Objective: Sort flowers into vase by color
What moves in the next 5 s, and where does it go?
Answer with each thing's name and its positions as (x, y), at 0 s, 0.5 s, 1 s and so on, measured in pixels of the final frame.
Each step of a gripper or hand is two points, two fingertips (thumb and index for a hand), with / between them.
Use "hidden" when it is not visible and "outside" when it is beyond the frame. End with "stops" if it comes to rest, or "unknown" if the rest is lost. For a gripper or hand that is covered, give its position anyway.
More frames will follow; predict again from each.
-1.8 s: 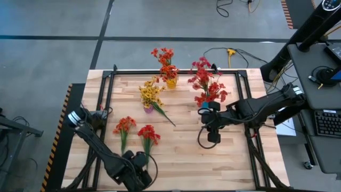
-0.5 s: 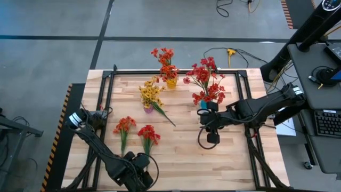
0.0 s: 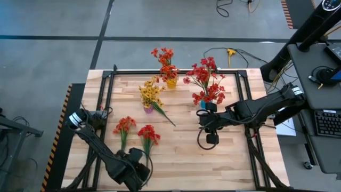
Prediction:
orange flower bunch: (124, 140) (124, 140) (124, 140) (124, 139) (125, 140) (125, 141) (125, 141) (128, 143) (135, 148) (142, 153) (164, 173)
robot's left gripper: (134, 160)/(140, 165) (126, 155)/(133, 158) (120, 147)/(127, 149) (123, 146)/(129, 148) (122, 147)/(128, 149) (118, 144)/(127, 146) (121, 145)/(128, 147) (123, 146)/(123, 146) (122, 147)/(122, 147) (139, 160)/(139, 160) (157, 169)/(157, 169)
robot's right gripper: (200, 128)/(199, 125) (200, 128)/(200, 125) (200, 128)/(200, 125) (200, 128)/(200, 125) (200, 128)/(200, 125) (200, 128)/(200, 125) (200, 128)/(200, 125) (199, 128)/(199, 125) (200, 130)/(200, 127) (198, 137)/(198, 134) (191, 143)/(191, 140)

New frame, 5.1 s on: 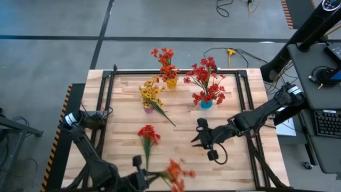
orange flower bunch: (168, 177) (181, 188) (176, 177) (176, 168) (175, 165) (174, 163) (174, 158) (183, 143) (179, 111) (188, 105) (199, 99)
robot's left gripper: (161, 174)/(161, 174) (175, 184)/(175, 184) (173, 170)/(173, 171) (174, 162)/(174, 162) (175, 158)/(175, 158) (175, 155)/(176, 157) (174, 150)/(176, 158) (176, 162)/(174, 172) (172, 154)/(169, 161) (168, 141)/(167, 149) (157, 120)/(156, 129)
robot's right gripper: (192, 146)/(192, 143) (197, 156)/(196, 154) (190, 165)/(189, 162) (181, 172)/(178, 159) (174, 168)/(172, 156) (172, 162)/(171, 157) (173, 159)/(173, 158) (182, 144)/(182, 143) (178, 107)/(178, 106) (186, 115)/(186, 114) (191, 102)/(191, 101)

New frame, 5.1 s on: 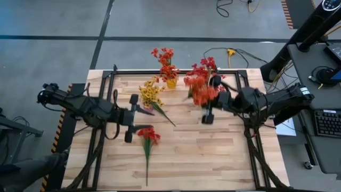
orange flower bunch: (199, 92) (185, 57) (182, 42) (182, 30) (191, 32) (193, 40) (195, 48) (194, 57) (183, 67) (172, 78) (170, 81)
robot's left gripper: (155, 116)/(153, 126) (154, 100)/(154, 110) (152, 100)/(153, 109) (148, 95)/(149, 104) (147, 97)/(149, 105) (148, 97)/(149, 106) (155, 120)/(154, 128) (153, 125)/(151, 134) stops
robot's right gripper: (190, 94)/(190, 93) (179, 59)/(179, 58) (177, 38)/(178, 38) (179, 34)/(179, 34) (188, 34)/(188, 33) (193, 30)/(193, 30) (190, 42)/(190, 41) (186, 68)/(186, 67) (171, 88)/(171, 87) (170, 87)/(171, 86) (170, 83)/(170, 82)

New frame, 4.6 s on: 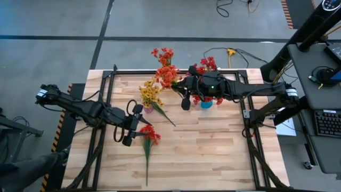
orange flower bunch: (170, 81) (171, 81) (171, 81) (171, 81) (165, 85) (167, 110) (168, 119) (168, 121) (165, 122) (164, 121) (162, 119)
robot's left gripper: (152, 126)/(149, 134) (152, 126)/(149, 134) (153, 126)/(150, 134) (153, 124)/(151, 132) (156, 123)/(154, 131) (164, 111)/(165, 123) (177, 115)/(178, 128) (177, 121)/(177, 123) (175, 121)/(175, 121) (172, 117)/(172, 117) (173, 116)/(173, 116)
robot's right gripper: (171, 86)/(171, 85) (170, 82)/(170, 82) (171, 83)/(172, 82) (168, 81)/(168, 81) (163, 88)/(164, 87) (169, 111)/(169, 110) (168, 121)/(168, 121) (168, 121)/(168, 120) (169, 124)/(169, 116) (171, 122)/(173, 110) (167, 122)/(168, 111)

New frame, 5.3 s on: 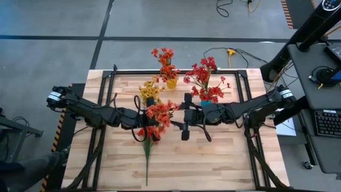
orange flower bunch: (161, 118) (163, 115) (165, 113) (167, 92) (175, 55) (183, 33) (178, 38) (174, 43) (173, 47) stops
human hand: outside outside outside outside (43, 131)/(47, 137) (63, 97)/(62, 104) (67, 72)/(67, 78) (72, 47)/(72, 52) (65, 34)/(66, 39) (46, 27)/(46, 32) (34, 16)/(35, 20)
robot's left gripper: (173, 115)/(173, 115) (174, 116)/(174, 116) (172, 114)/(172, 116) (159, 112)/(160, 121) (152, 116)/(153, 125) stops
robot's right gripper: (166, 120)/(167, 111) (165, 117)/(165, 113) (166, 114)/(166, 113) (168, 90)/(168, 90) (172, 62)/(172, 62) (180, 39)/(180, 39) (170, 47)/(170, 47) (171, 50)/(171, 50) (171, 54)/(171, 54) stops

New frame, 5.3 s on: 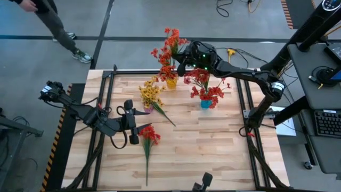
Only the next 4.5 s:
orange flower bunch: (175, 49) (175, 47) (175, 47) (178, 36) (186, 32) (196, 31) (205, 29) (213, 25) (213, 37) (213, 39)
human hand: (36, 5)/(37, 10) (29, 1)/(30, 4) (24, 3)/(25, 7) (35, 14)/(36, 18) (46, 21)/(46, 25) (57, 27)/(56, 30) (92, 25)/(91, 29) (131, 25)/(129, 30) (175, 13)/(172, 18) (163, 1)/(160, 4)
robot's left gripper: (150, 114)/(152, 123) (150, 114)/(152, 123) (150, 114)/(152, 123) (150, 114)/(152, 123) (150, 114)/(151, 123) (150, 113)/(151, 121) (149, 112)/(151, 121) (150, 112)/(151, 120) (149, 108)/(151, 116) (150, 107)/(152, 116)
robot's right gripper: (172, 55)/(172, 55) (172, 55)/(172, 54) (172, 56)/(172, 55) (173, 45)/(173, 45) (185, 42)/(185, 41) (190, 41)/(190, 41) (197, 42)/(197, 42) (203, 33)/(203, 33) (204, 44)/(204, 44) (203, 46)/(203, 46)

